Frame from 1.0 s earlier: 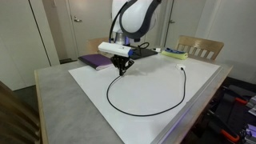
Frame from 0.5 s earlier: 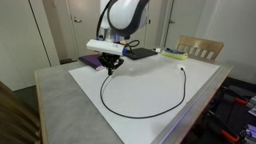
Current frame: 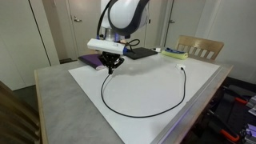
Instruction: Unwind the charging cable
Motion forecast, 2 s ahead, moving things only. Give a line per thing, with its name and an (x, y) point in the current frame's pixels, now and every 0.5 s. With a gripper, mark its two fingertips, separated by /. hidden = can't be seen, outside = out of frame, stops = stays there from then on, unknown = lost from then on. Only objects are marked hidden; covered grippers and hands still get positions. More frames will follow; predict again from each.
black charging cable: (142, 117) (141, 118) (138, 119) stops
gripper: (111, 74)/(110, 73) (100, 72)/(100, 72) (80, 78)/(79, 78) (69, 87)/(64, 88) (78, 71)/(63, 73)

